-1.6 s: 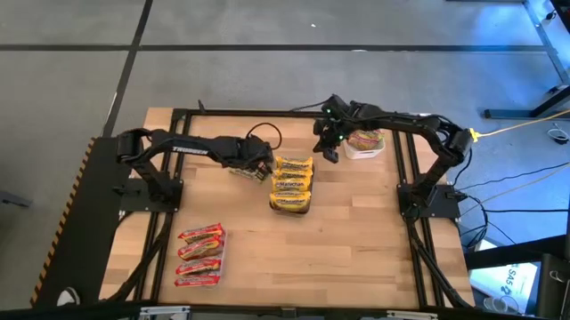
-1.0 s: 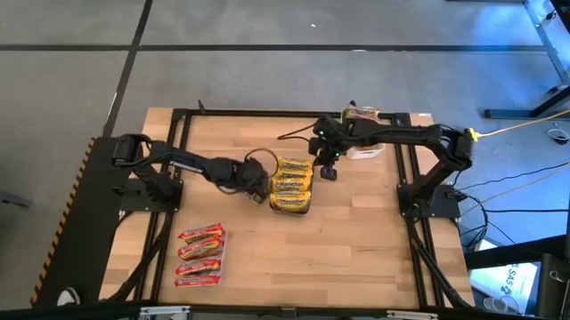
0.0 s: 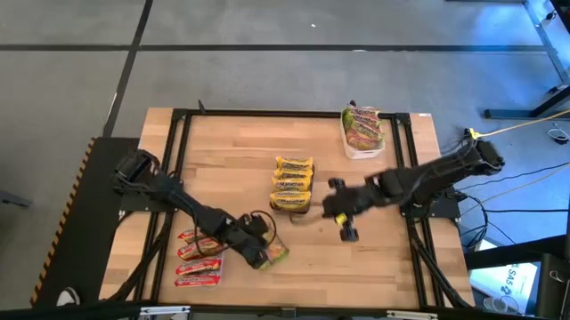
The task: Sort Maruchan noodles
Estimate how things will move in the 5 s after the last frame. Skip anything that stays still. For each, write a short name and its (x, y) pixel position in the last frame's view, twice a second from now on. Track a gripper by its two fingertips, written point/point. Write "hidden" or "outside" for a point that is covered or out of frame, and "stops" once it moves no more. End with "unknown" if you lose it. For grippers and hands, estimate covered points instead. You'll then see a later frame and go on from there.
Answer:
pink and green noodle packet: (271, 251) (281, 258) (290, 265) (300, 273) (304, 270) (307, 269) (313, 267) stops
robot's left gripper: (263, 242)/(265, 245) (295, 265)/(296, 269) (292, 279)/(293, 284) (282, 268)/(284, 272) (293, 246)/(295, 250) (284, 284)/(285, 288) (289, 256)/(291, 260) (297, 280)/(298, 284) (305, 286)/(306, 291) (305, 283)/(306, 287) (307, 274)/(308, 278)
robot's right gripper: (322, 217)/(322, 216) (336, 249)/(336, 249) (330, 272)/(330, 270) (324, 283)/(324, 269) (326, 301)/(324, 285) (328, 261)/(329, 247) (332, 285)/(330, 270) (319, 258)/(320, 244) (316, 253)/(317, 243) (314, 263)/(316, 252) (313, 271)/(315, 262)

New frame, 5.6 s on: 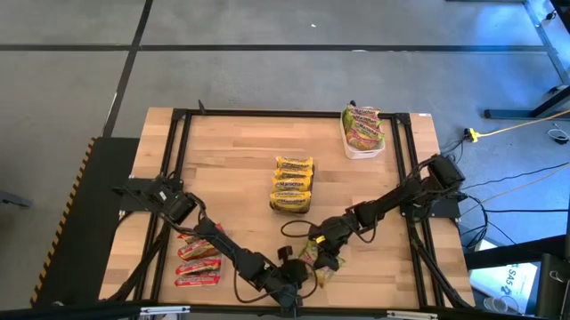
pink and green noodle packet: (320, 263) (334, 235) (348, 180) (360, 130) (363, 134) (364, 139) (365, 142) stops
robot's left gripper: (307, 275)/(307, 279) (292, 289)/(292, 294) (298, 287)/(297, 291) (298, 269)/(297, 274) (298, 265)/(298, 270) (298, 265)/(298, 270) (300, 264)/(299, 268) (301, 243)/(301, 243) (276, 197)/(276, 197) (249, 174)/(249, 175) (233, 177)/(233, 177)
robot's right gripper: (313, 269)/(313, 265) (329, 250)/(329, 245) (355, 179)/(356, 173) (363, 134)/(364, 128) (364, 145)/(364, 140) (362, 152)/(364, 143) (366, 144)/(370, 132) (355, 138)/(355, 137) (350, 151)/(350, 151) (348, 163)/(348, 162) (349, 175)/(349, 174)

